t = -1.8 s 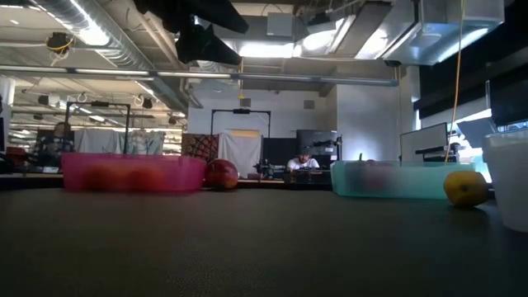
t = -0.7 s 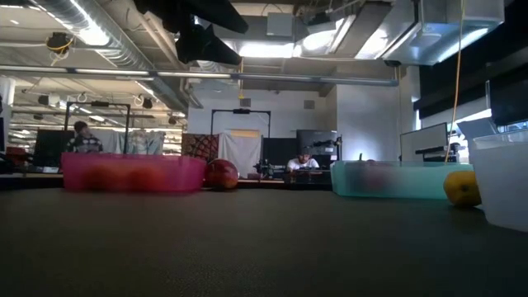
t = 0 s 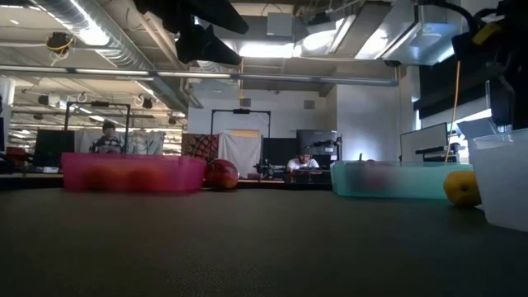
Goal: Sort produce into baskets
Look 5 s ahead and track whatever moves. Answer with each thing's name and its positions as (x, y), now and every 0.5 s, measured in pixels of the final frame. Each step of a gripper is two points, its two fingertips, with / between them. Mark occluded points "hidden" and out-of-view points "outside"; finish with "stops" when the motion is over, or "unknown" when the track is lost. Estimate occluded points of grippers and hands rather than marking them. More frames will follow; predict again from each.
left gripper: (248, 29)/(241, 61) (248, 29)/(241, 61) (248, 29)/(241, 61) (248, 29)/(241, 61) (248, 29)/(241, 61) (248, 29)/(241, 61) (248, 29)/(241, 61) (247, 32)/(240, 64) (245, 37)/(239, 68) stops
right gripper: (507, 132)/(526, 136) (516, 148)/(526, 152) (520, 165)/(526, 169) (517, 160)/(526, 164) (507, 142)/(526, 144) (512, 127)/(526, 127) (515, 131)/(526, 134) (512, 137)/(526, 141) (512, 139)/(526, 144) (508, 116)/(526, 119) (513, 54)/(526, 54)

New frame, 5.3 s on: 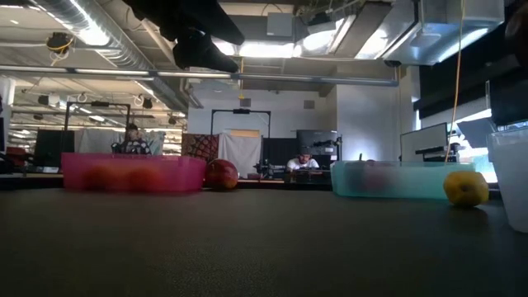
yellow lemon: (466, 189) (466, 189) (466, 189) (466, 189) (466, 189) (466, 189) (463, 188) (460, 188) (456, 188) (418, 157) (359, 106)
left gripper: (244, 40)/(238, 69) (244, 40)/(238, 69) (244, 40)/(238, 69) (244, 40)/(238, 69) (244, 40)/(238, 69) (244, 40)/(238, 69) (244, 40)/(238, 69) (244, 40)/(238, 69) (244, 40)/(238, 69) (251, 34)/(245, 64) (263, 25)/(256, 56)
right gripper: outside outside outside outside (498, 125)/(526, 128) (471, 135)/(514, 138) (445, 155)/(496, 167) (442, 170)/(489, 190) (445, 180)/(482, 200) (412, 154)/(440, 171) (357, 105)/(377, 119)

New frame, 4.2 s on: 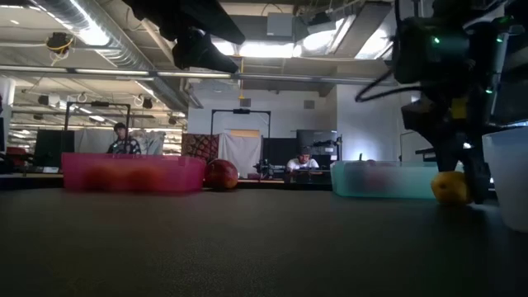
yellow lemon: (453, 188) (394, 137) (336, 85) (287, 44) (280, 46) (272, 47) (241, 51) (189, 73) (166, 101) (162, 126) (156, 157)
left gripper: (244, 40)/(238, 69) (256, 30)/(249, 61) (267, 21)/(260, 52) (276, 15)/(269, 45) (276, 20)/(267, 46) (276, 24)/(265, 46) (248, 31)/(236, 49) (198, 62)/(184, 70) (177, 97)/(162, 97) (174, 126)/(160, 123) (165, 156)/(153, 152)
right gripper: (446, 183)/(478, 203) (390, 135)/(415, 150) (335, 86)/(352, 98) (291, 47)/(301, 57) (293, 45)/(299, 60) (295, 44)/(297, 62) (329, 68)/(327, 85) (337, 97)/(338, 110) (321, 99)/(325, 112) (302, 98)/(309, 113) (289, 101)/(297, 118)

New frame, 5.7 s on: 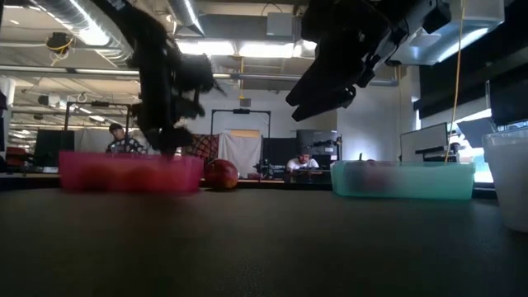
left gripper: (168, 161)/(155, 150) (174, 113)/(162, 113) (93, 107)/(86, 103) (31, 107)/(33, 103) (0, 114)/(15, 116) (0, 120)/(15, 123) (0, 120)/(16, 123) (0, 119)/(12, 122) (0, 133)/(7, 136) (0, 145)/(2, 147) (0, 158)/(0, 159)
right gripper: (286, 100)/(293, 118) (286, 100)/(293, 118) (282, 95)/(289, 114) (278, 91)/(287, 111) stops

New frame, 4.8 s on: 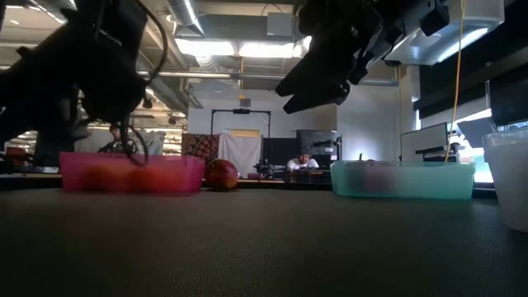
dark red fruit: hidden hidden hidden (107, 104) (212, 53) (255, 28) (261, 21) (267, 15) (266, 14) (266, 14) (276, 10)
left gripper: (0, 150)/(0, 152) (0, 169)/(0, 169) (36, 148)/(56, 139) (89, 120)/(123, 102) (202, 59)/(216, 47) (252, 12)/(238, 42) (256, 6)/(240, 36) (260, 0)/(241, 31) (259, 0)/(240, 31) (258, 0)/(240, 31) (254, 0)/(238, 31)
right gripper: (276, 91)/(284, 110) (277, 93)/(285, 112) (320, 67)/(318, 91) (355, 44)/(346, 72) (350, 33)/(341, 64) (304, 17)/(309, 45) (280, 0)/(287, 29) (270, 0)/(278, 28) (268, 0)/(276, 27) (268, 0)/(276, 27) (277, 0)/(285, 21)

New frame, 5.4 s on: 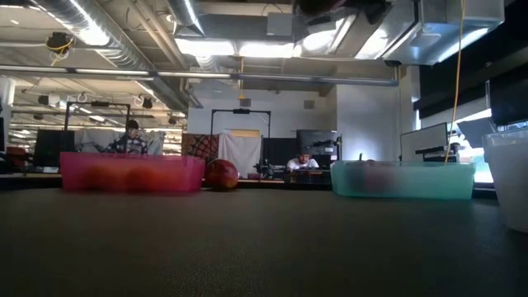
translucent white basket: (512, 181) (512, 181) (512, 181) (512, 181) (512, 181) (512, 181) (509, 180) (503, 180) (497, 179) stops
dark red fruit: (318, 1) hidden hidden hidden hidden hidden hidden hidden (523, 183) (521, 185) (518, 186)
right gripper: (314, 0)/(322, 4) outside outside outside outside outside outside outside (516, 169)/(526, 173) (478, 121)/(488, 133) (440, 73)/(448, 92)

